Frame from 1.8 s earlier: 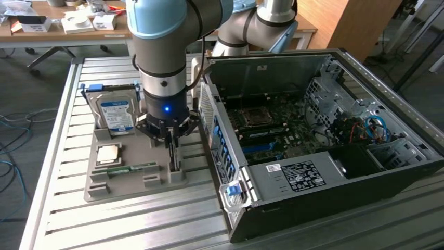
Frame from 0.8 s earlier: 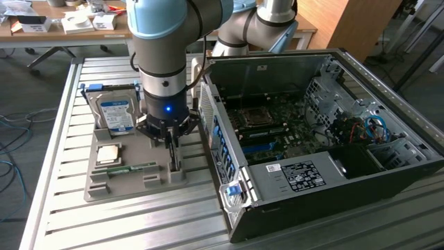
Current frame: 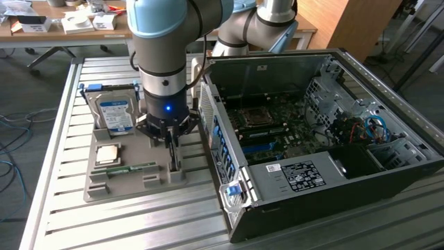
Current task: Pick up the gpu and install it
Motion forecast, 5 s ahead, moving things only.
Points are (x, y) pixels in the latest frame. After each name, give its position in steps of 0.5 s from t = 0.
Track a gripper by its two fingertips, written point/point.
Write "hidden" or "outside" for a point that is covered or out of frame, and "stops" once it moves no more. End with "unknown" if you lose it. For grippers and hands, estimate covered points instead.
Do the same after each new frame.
graphics card: (173, 146) (172, 144) (172, 142) (172, 140) (171, 137) (171, 133) (171, 130) (171, 126) (171, 123) (171, 119) (170, 116)
gripper: (176, 145)/(169, 146) (176, 144)/(169, 145) (176, 141)/(169, 143) (176, 139)/(168, 140) (176, 136)/(168, 137) (175, 133)/(168, 134) (175, 129)/(167, 130) (175, 126)/(167, 127) (175, 123)/(167, 124) (175, 119)/(166, 120) (174, 115)/(166, 116)

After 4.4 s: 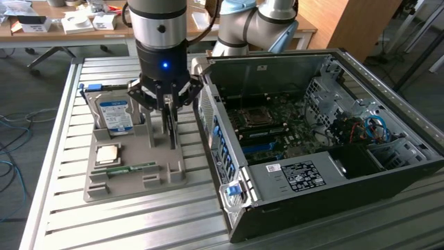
graphics card: (171, 120) (170, 117) (170, 114) (170, 112) (170, 110) (171, 108) (171, 105) (170, 101) (170, 98) (170, 94) (170, 91)
gripper: (175, 120)/(167, 121) (174, 116)/(166, 117) (174, 112)/(166, 113) (174, 108)/(166, 109) (174, 106)/(166, 107) (174, 106)/(166, 107) (174, 106)/(166, 107) (174, 105)/(166, 106) (174, 102)/(165, 103) (174, 96)/(165, 97) (173, 90)/(164, 91)

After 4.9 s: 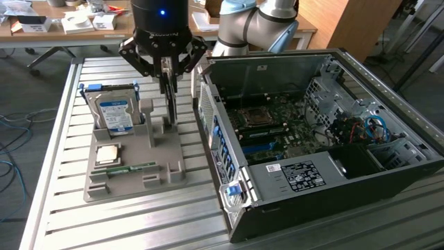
graphics card: (170, 92) (170, 88) (171, 85) (171, 81) (172, 78) (178, 76) (188, 75) (198, 74) (208, 73) (217, 72) (226, 71)
gripper: (173, 91)/(164, 92) (173, 84)/(164, 85) (173, 80)/(163, 80) (173, 78)/(163, 79) (173, 78)/(164, 79) (180, 78)/(170, 78) (188, 77)/(179, 78) (197, 76)/(188, 77) (207, 75)/(198, 76) (217, 74)/(208, 75) (226, 73)/(218, 74)

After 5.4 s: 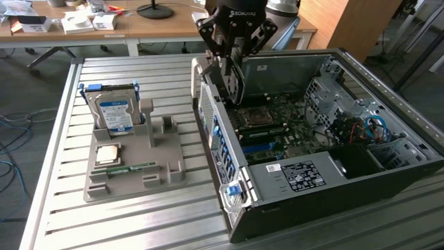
graphics card: (234, 71) (244, 70) (251, 70) (260, 69) (268, 68) (275, 67) (282, 67) (289, 66) (296, 65) (302, 64) (307, 64)
gripper: (234, 73)/(226, 73) (243, 72)/(235, 73) (251, 71)/(243, 72) (260, 70)/(252, 71) (268, 70)/(260, 70) (276, 69)/(268, 70) (284, 68)/(276, 69) (293, 67)/(285, 68) (301, 67)/(294, 67) (307, 66)/(300, 67) (312, 66)/(305, 66)

